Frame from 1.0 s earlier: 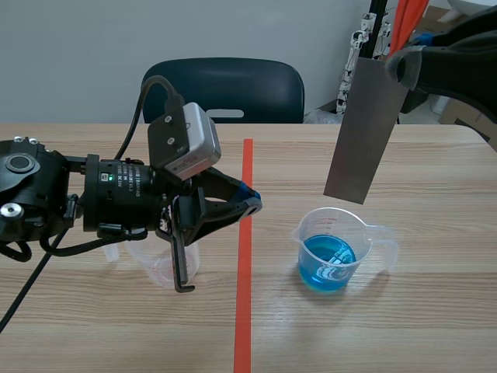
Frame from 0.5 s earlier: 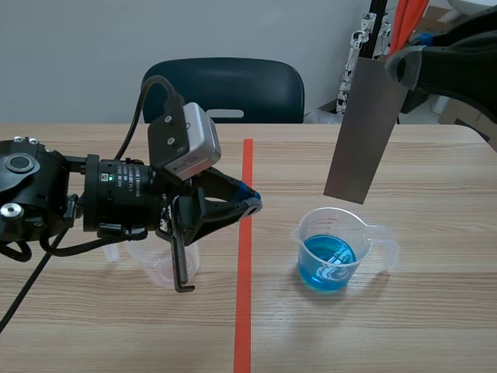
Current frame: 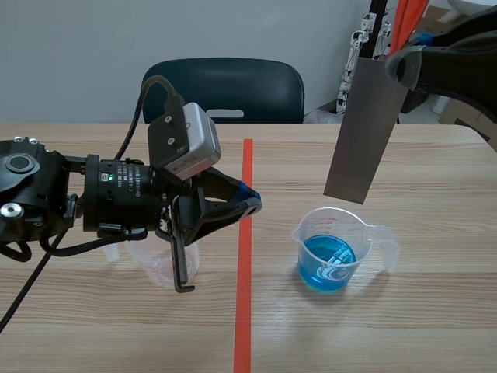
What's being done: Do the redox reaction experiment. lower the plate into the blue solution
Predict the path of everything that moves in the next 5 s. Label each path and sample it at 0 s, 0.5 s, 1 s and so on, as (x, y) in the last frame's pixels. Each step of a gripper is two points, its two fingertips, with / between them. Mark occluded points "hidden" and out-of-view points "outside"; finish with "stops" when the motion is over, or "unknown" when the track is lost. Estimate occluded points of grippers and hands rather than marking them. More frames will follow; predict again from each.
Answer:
metal plate with red tab: (366, 128) (367, 129) (367, 132) (364, 147) (360, 167) (353, 189) (347, 204) (338, 219) (336, 229) (333, 225) (335, 229)
robot's left gripper: (256, 206)/(256, 206) (202, 223)/(202, 223) (94, 256)/(94, 256) outside outside (87, 358)/outside (98, 339)/outside (101, 332)/outside stops
robot's right gripper: (401, 57)/(401, 57) (401, 60)/(401, 59) (401, 62)/(401, 61) (394, 87)/(394, 86) (384, 102)/(384, 101) (375, 134)/(376, 133) (370, 151)/(371, 150) (350, 179)/(350, 178) (350, 191)/(350, 190) stops

